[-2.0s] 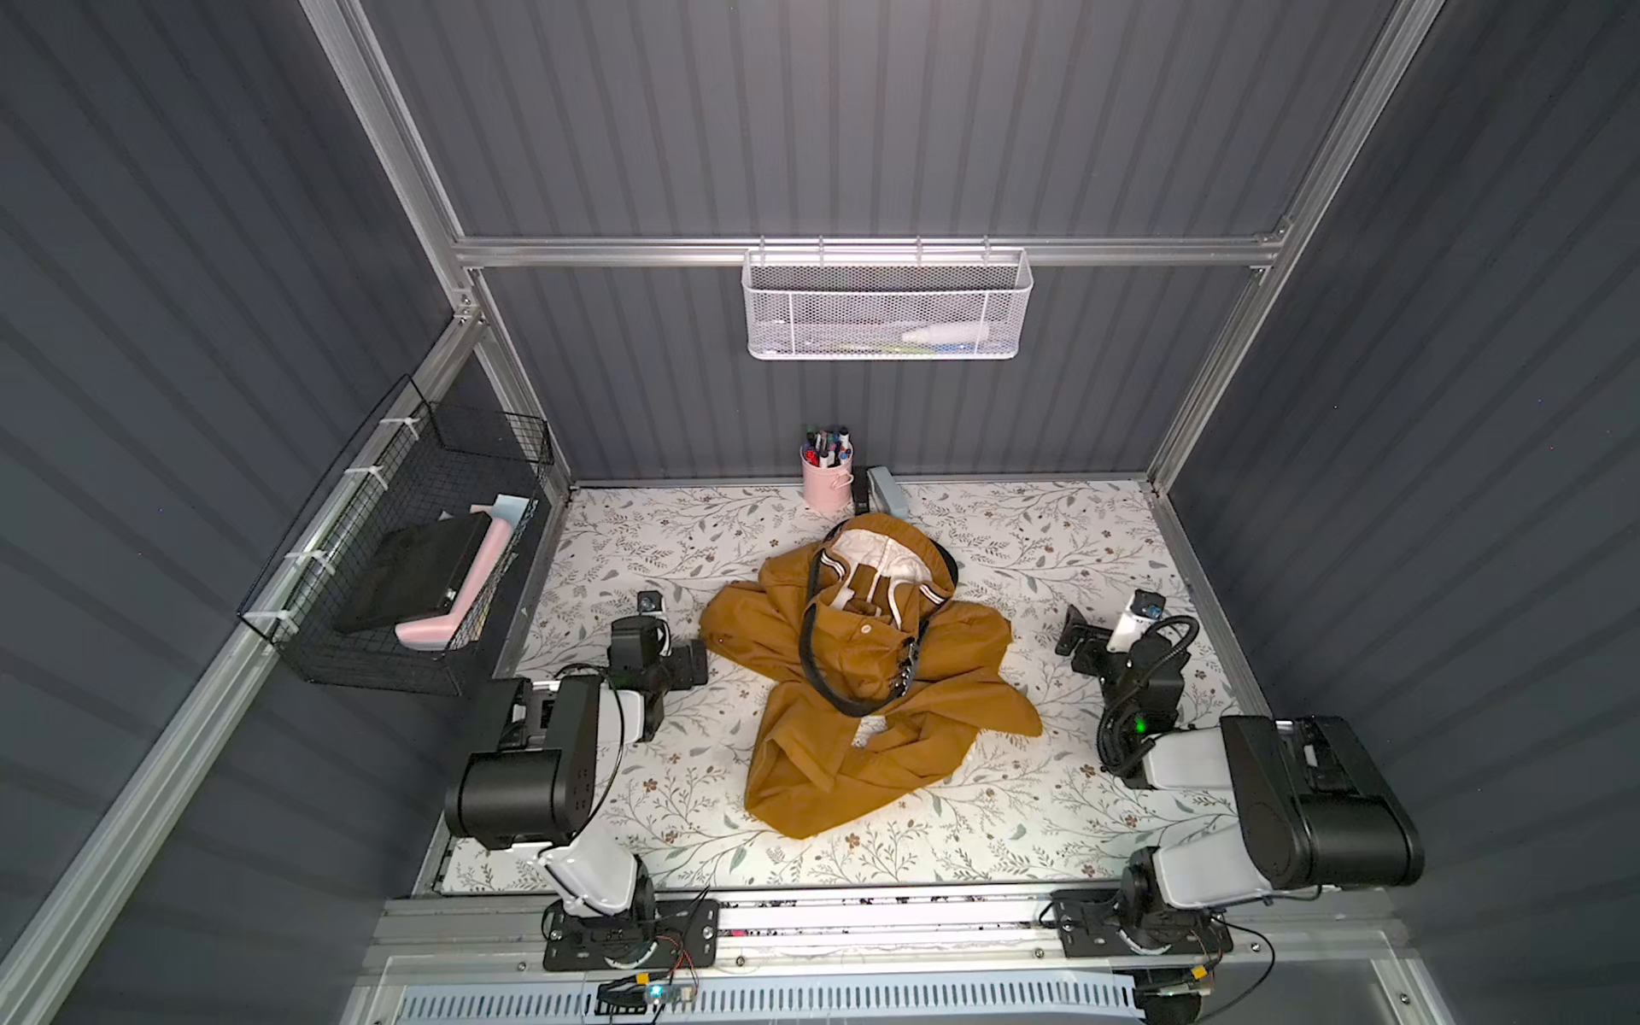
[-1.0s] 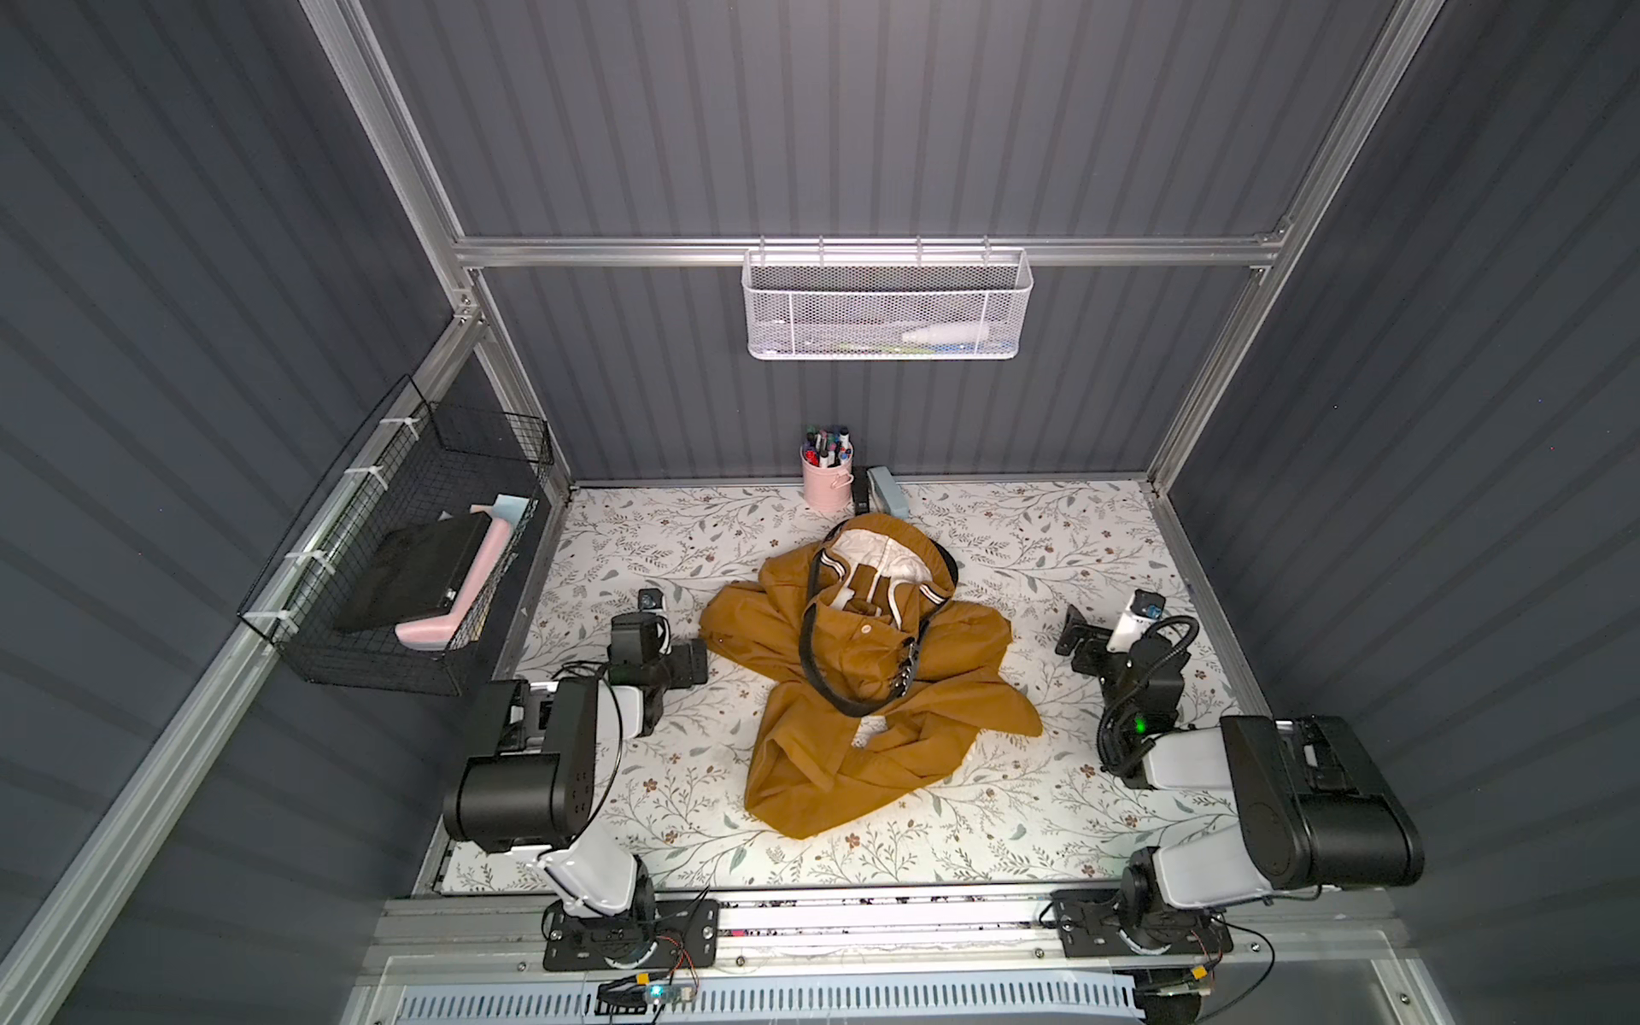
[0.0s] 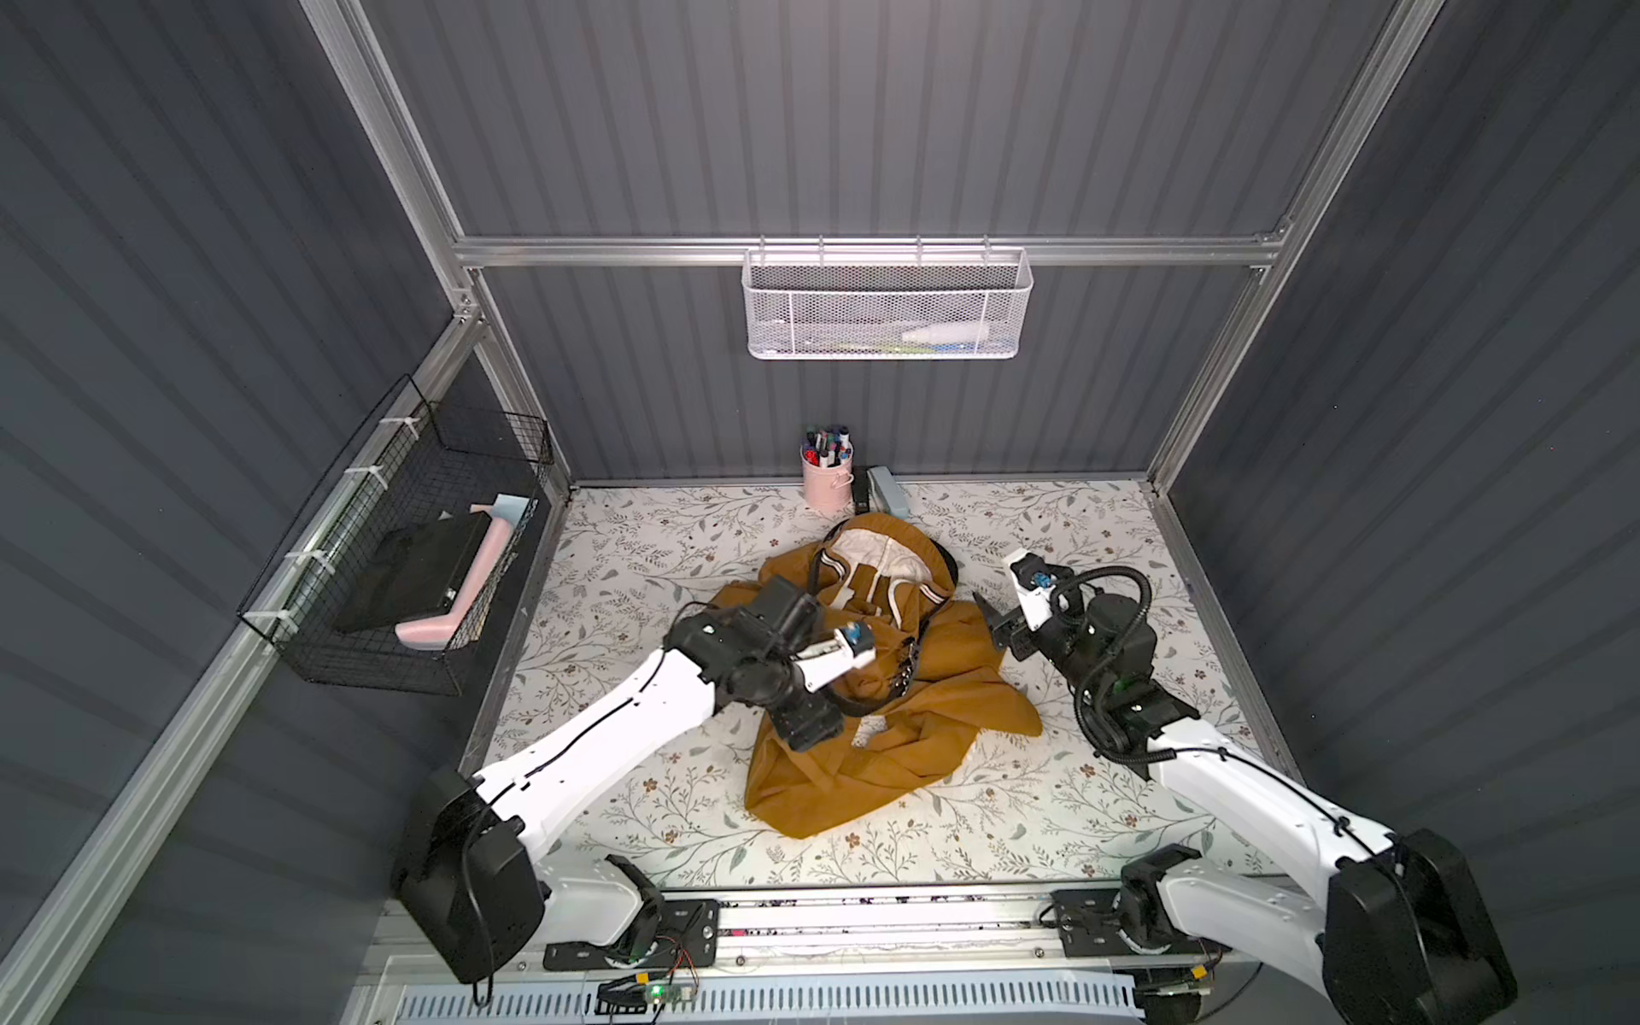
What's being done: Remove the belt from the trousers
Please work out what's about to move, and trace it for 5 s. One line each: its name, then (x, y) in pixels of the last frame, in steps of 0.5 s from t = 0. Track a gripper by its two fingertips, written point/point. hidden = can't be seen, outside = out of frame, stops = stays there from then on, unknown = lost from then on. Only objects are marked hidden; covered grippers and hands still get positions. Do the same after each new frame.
black belt: (869, 623) (869, 623) (874, 615) (874, 587) (876, 582) (872, 567) (869, 504) (876, 498) (887, 512) (897, 532) (907, 551)
robot's left gripper: (810, 685)/(836, 731) (870, 693)/(874, 747) (865, 717)/(866, 719) (860, 657)/(861, 659) (857, 648)/(858, 650) (856, 611)/(857, 612) (832, 556)/(856, 574) (790, 555)/(833, 568) (813, 617)/(856, 635) (839, 532)/(879, 570) (904, 549)/(906, 552)
robot's right gripper: (976, 595)/(1025, 562) (981, 625)/(1027, 592) (977, 630)/(1023, 597) (953, 641)/(993, 600) (908, 627)/(941, 584) (876, 566)/(893, 546) (884, 494)/(894, 485) (923, 417)/(935, 410) (928, 504)/(941, 499) (931, 543)/(943, 540) (938, 556)/(949, 552)

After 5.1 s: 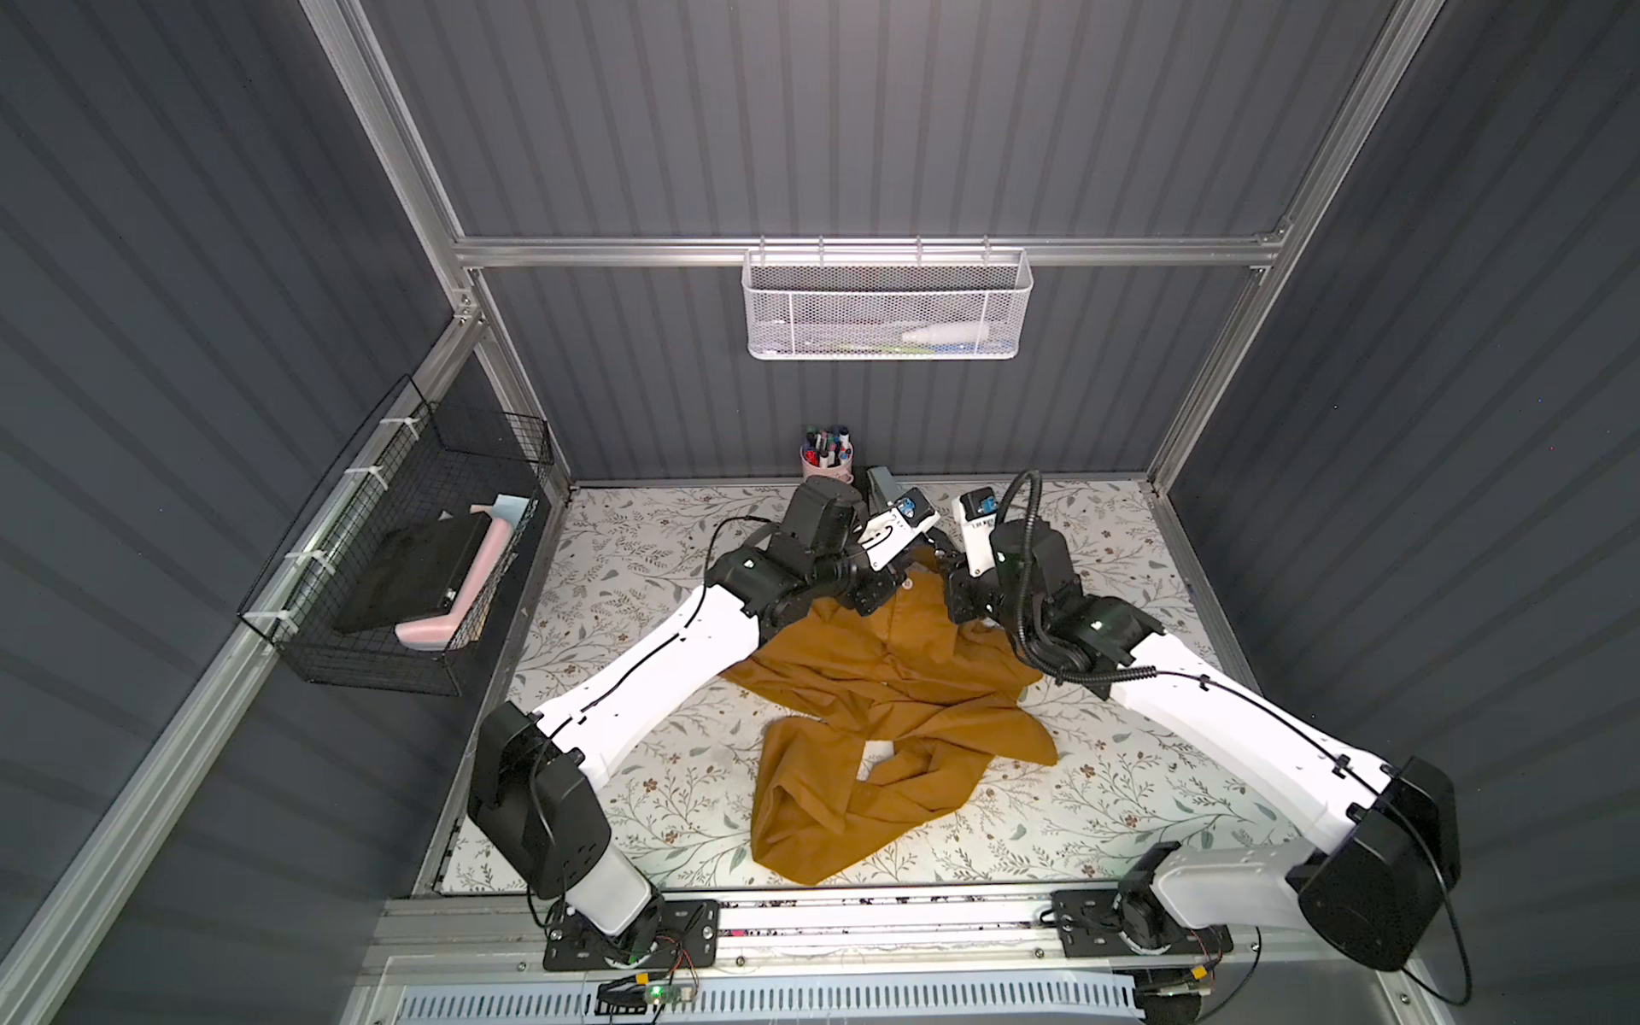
black belt: (910, 556) (911, 559) (908, 566) (900, 565) (896, 565) (894, 567) (893, 568) (892, 569) (889, 577) (875, 476) (887, 541)
robot's left gripper: (903, 555)/(907, 559) (893, 556)/(897, 560) (893, 573)/(897, 577) (888, 574)/(892, 578) (884, 576)/(888, 579) (882, 580)/(886, 584) (886, 586)/(890, 590) (881, 584)/(885, 588) (881, 585)/(885, 588) (823, 464)/(859, 496) (802, 586)/(839, 617)
robot's right gripper: (939, 564)/(952, 560) (965, 586)/(1004, 570) (942, 561)/(956, 549) (919, 567)/(933, 550) (912, 562)/(921, 549) (906, 563)/(918, 546) (905, 561)/(910, 552) (904, 569)/(919, 547) (899, 555)/(903, 549) (894, 408)/(906, 401) (918, 528)/(929, 524)

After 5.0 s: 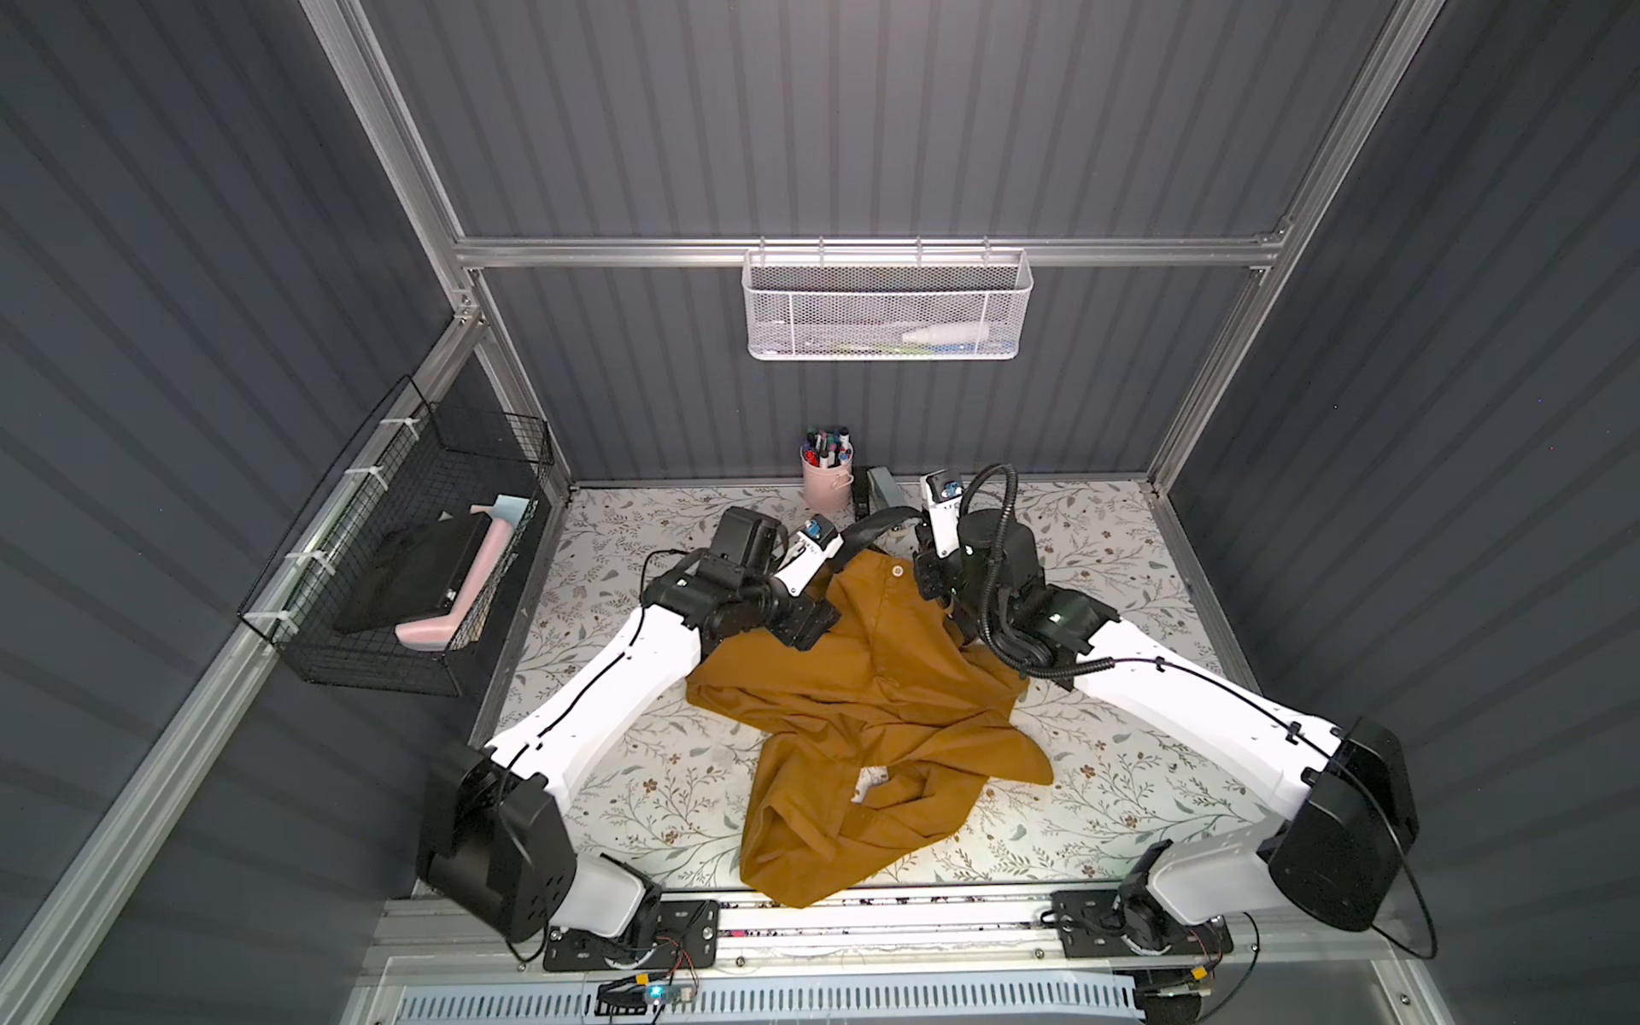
black belt: (887, 541) (897, 541) (905, 535) (907, 544) (905, 556) (903, 566) stops
robot's left gripper: (802, 586)/(839, 617) (837, 569)/(869, 612) (862, 527)/(893, 573) (876, 512)/(902, 563) (906, 536)/(908, 541) (886, 552)/(889, 556) stops
robot's right gripper: (918, 528)/(929, 524) (918, 538)/(928, 534) (929, 541)/(940, 537) (927, 546)/(937, 542) (927, 557)/(938, 552) (956, 564)/(989, 546) (922, 563)/(948, 548) (906, 557)/(921, 547) (898, 558)/(915, 545) stops

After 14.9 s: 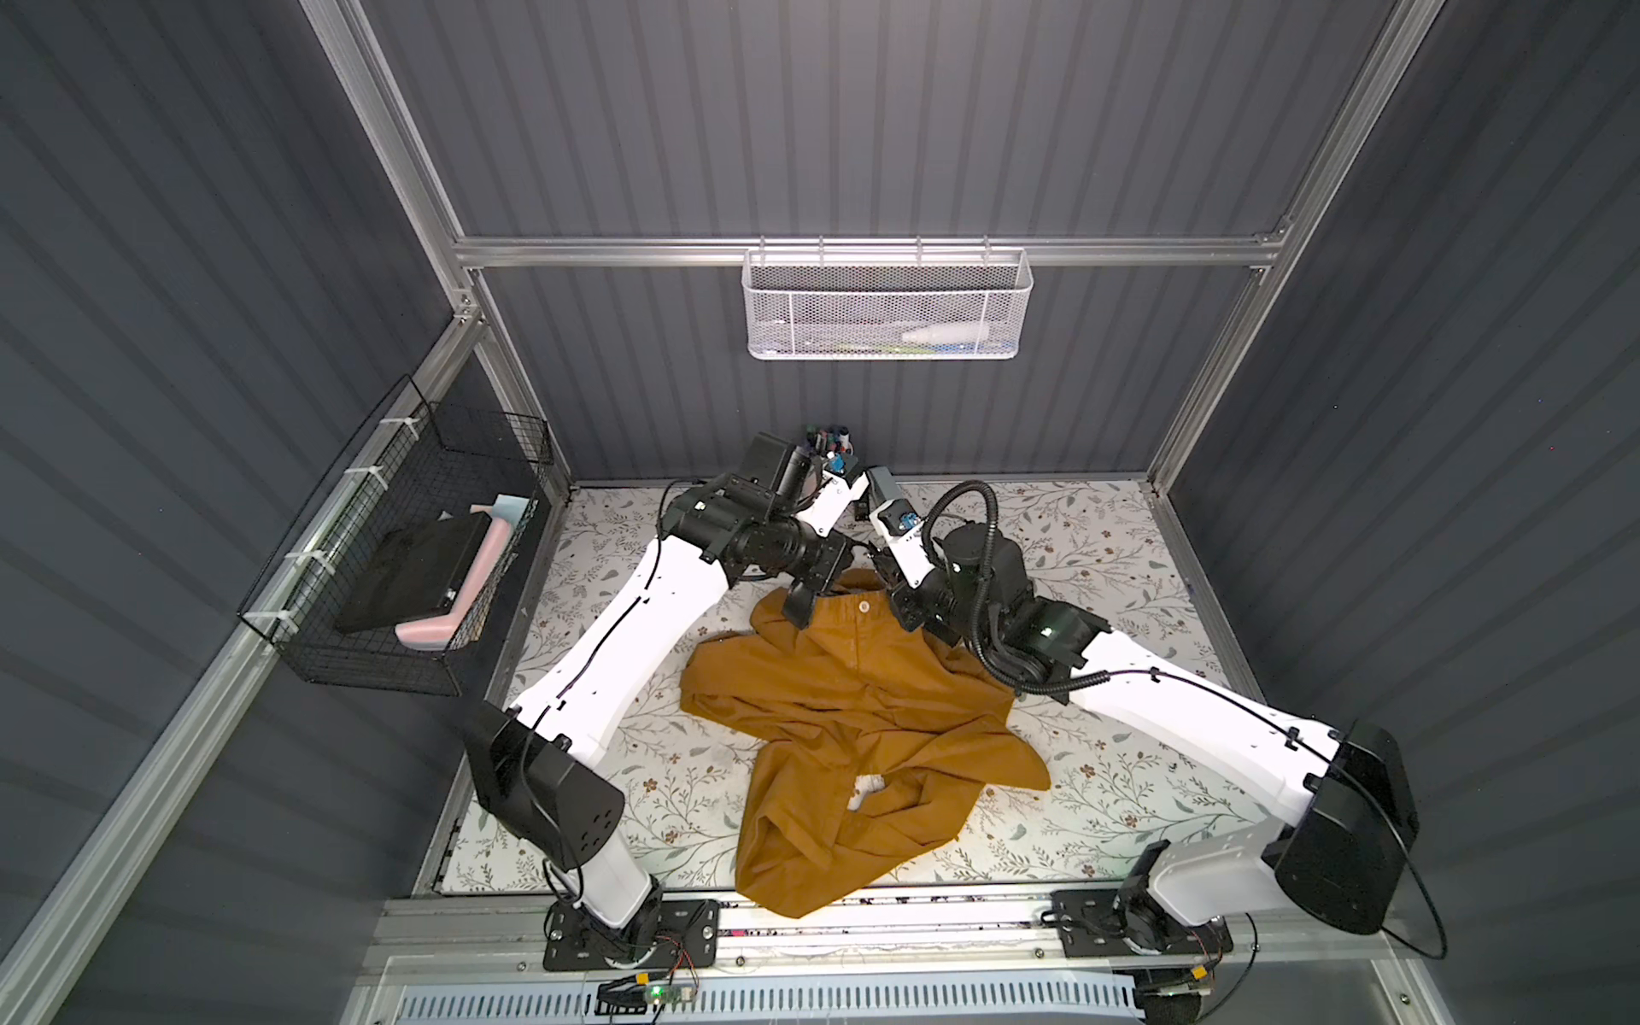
black belt: (864, 574) (864, 571) (864, 571) (866, 567) (874, 551) (880, 548) (897, 533) (884, 551) (818, 554) (782, 595) (774, 612)
robot's left gripper: (846, 560)/(851, 563) (846, 560)/(851, 562) (846, 560)/(851, 562) (847, 557)/(852, 560) (828, 538)/(854, 556) (846, 533)/(849, 536) (857, 482)/(861, 485) (834, 522)/(837, 525) (759, 536)/(763, 536) (678, 614)/(706, 592) (712, 576)/(753, 575)
robot's right gripper: (875, 560)/(883, 553) (872, 562)/(884, 552) (869, 563)/(883, 552) (877, 553)/(885, 547) (894, 538)/(902, 532) (896, 535)/(904, 530) (928, 509)/(954, 497) (930, 556)/(957, 542) (869, 600)/(896, 578) (874, 620)/(904, 599) (901, 636)/(933, 619)

